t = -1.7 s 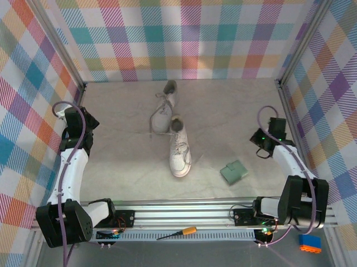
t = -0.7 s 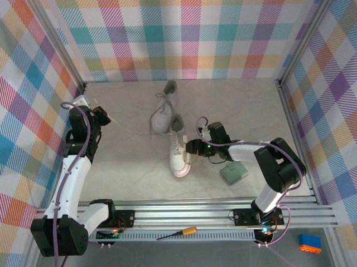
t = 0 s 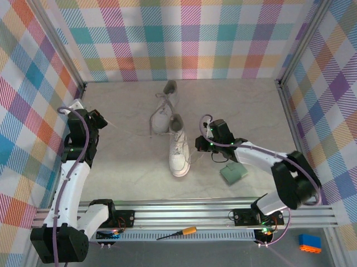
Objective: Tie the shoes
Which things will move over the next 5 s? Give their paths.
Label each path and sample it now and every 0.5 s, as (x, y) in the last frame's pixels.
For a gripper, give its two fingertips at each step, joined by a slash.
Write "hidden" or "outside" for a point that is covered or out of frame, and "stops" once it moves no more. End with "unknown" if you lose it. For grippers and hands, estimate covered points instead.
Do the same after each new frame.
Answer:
white shoelace: (171, 140) (170, 138) (169, 136) (170, 134) (172, 134) (174, 134) (176, 140) (177, 143) (178, 145) (179, 143) (182, 139)
robot's left gripper: (95, 113)/(95, 112) (88, 121)/(88, 121) (112, 83)/(112, 83) (156, 74)/(157, 74) (163, 78)/(163, 78) (171, 83)/(171, 83) (137, 110)/(156, 109) (145, 158)/(158, 157) (150, 160)/(159, 158) (140, 149)/(140, 149) (121, 144)/(121, 144)
robot's right gripper: (196, 143)/(196, 143) (214, 149)/(214, 149) (190, 144)/(190, 144) (147, 145)/(152, 143) (183, 124)/(195, 115) (168, 101)/(176, 92) (192, 104)/(192, 104) (201, 124)/(201, 124) (203, 125)/(203, 125) (216, 127)/(216, 127) (246, 134)/(246, 134)

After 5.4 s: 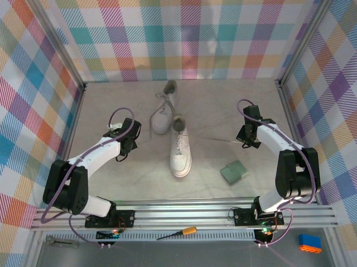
white sneaker: (180, 147) (180, 147) (180, 147) (180, 147) (180, 147) (180, 147) (180, 147) (180, 147) (180, 147) (177, 150) (166, 149)
white shoelace: (183, 140) (182, 141) (183, 142) (184, 143) (184, 144) (184, 144) (184, 144) (184, 144) (179, 145) (170, 143) (162, 139)
robot's left gripper: (121, 146)/(121, 146) (120, 144)/(120, 144) (124, 140)/(124, 140) (126, 138)/(126, 138) (124, 137)/(124, 137) (125, 137)/(125, 137) (125, 138)/(125, 138) (125, 138)/(125, 138) (127, 137)/(127, 137) (128, 137)/(128, 137) (130, 138)/(130, 138)
robot's right gripper: (248, 141)/(248, 141) (244, 145)/(244, 145) (239, 144)/(239, 144) (230, 139)/(232, 139) (213, 137)/(225, 135) (200, 150)/(205, 143) (199, 151)/(201, 144) (199, 150)/(199, 150) (185, 145)/(185, 145) (156, 120)/(156, 120) (160, 98)/(160, 98)

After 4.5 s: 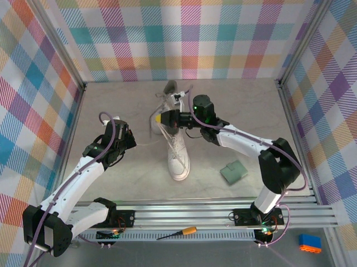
white sneaker: (177, 150) (166, 149) (160, 149) (160, 149) (160, 149) (160, 149) (160, 149) (166, 151) (173, 153) stops
white shoelace: (170, 143) (162, 139) (160, 141) (165, 147) (164, 148) (162, 149) (162, 149) (166, 149) (172, 148) (170, 147) (164, 146)
robot's left gripper: (128, 137)/(128, 137) (130, 138)/(130, 138) (147, 138)/(147, 138) (144, 133)/(144, 133) (131, 141)/(132, 141) (128, 153)/(128, 153) (132, 160)/(132, 160) (144, 167)/(144, 167) (163, 164)/(163, 164) (127, 139)/(128, 139) (116, 133)/(117, 133)
robot's right gripper: (156, 119)/(156, 119) (160, 98)/(160, 98) (169, 92)/(169, 92) (182, 103)/(184, 103) (182, 156)/(189, 156) (179, 154)/(186, 156) (178, 151)/(189, 153) (192, 151)/(192, 151) (201, 135)/(201, 135) (172, 133)/(172, 133) (154, 141)/(154, 141)

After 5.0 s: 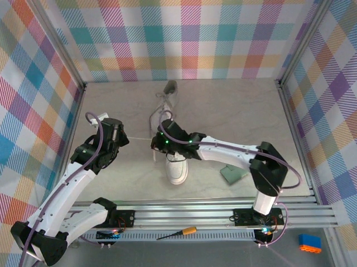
white shoelace: (164, 146) (164, 149) (164, 151) (165, 152) (165, 152) (168, 152) (172, 154) (176, 157) stops
robot's left gripper: (117, 133)/(117, 133) (123, 135)/(123, 135) (133, 135)/(133, 135) (133, 135)/(133, 135) (134, 137)/(135, 137) (141, 143)/(141, 143) (179, 154)/(188, 161) (158, 139)/(170, 143) (166, 139)/(178, 144) (172, 134)/(172, 134) (169, 133)/(169, 133)
robot's right gripper: (154, 143)/(154, 143) (164, 138)/(173, 139) (185, 149)/(190, 150) (178, 152)/(183, 153) (182, 146)/(183, 146) (173, 131)/(173, 131) (176, 127)/(176, 127) (175, 128)/(175, 128) (172, 129)/(172, 129) (173, 128)/(174, 129) (191, 160)/(198, 161)

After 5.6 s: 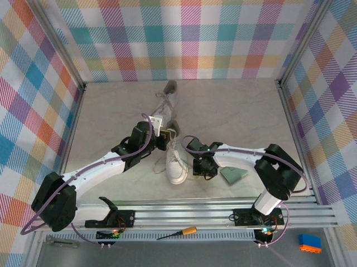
white shoelace: (176, 157) (175, 154) (174, 150) (171, 143) (169, 146) (169, 150) stops
robot's left gripper: (169, 133)/(169, 133) (168, 132)/(168, 132) (169, 134)/(169, 134) (174, 138)/(174, 138) (177, 142)/(177, 142) (172, 137)/(172, 137) (172, 127)/(173, 127) (173, 130)/(173, 130) stops
robot's right gripper: (198, 172)/(206, 173) (207, 158)/(207, 158) (212, 139)/(212, 139) (168, 101)/(168, 101) (148, 121)/(153, 119) (186, 123)/(196, 121) (174, 164)/(181, 155) (145, 179)/(149, 168) (140, 165)/(144, 155) (141, 166)/(145, 157) (143, 164)/(143, 164)

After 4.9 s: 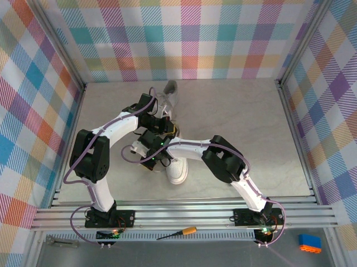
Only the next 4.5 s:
robot's left gripper: (174, 131)/(174, 131) (174, 125)/(174, 125) (173, 126)/(173, 126) (172, 123)/(172, 123) (171, 128)/(171, 128) stops
robot's right gripper: (143, 163)/(143, 163) (135, 156)/(135, 156) (140, 159)/(140, 159) (171, 165)/(171, 165) (198, 151)/(198, 151) (200, 144)/(200, 144) (207, 151)/(207, 151) (193, 138)/(193, 138) (189, 134)/(196, 134) (179, 140)/(184, 141)

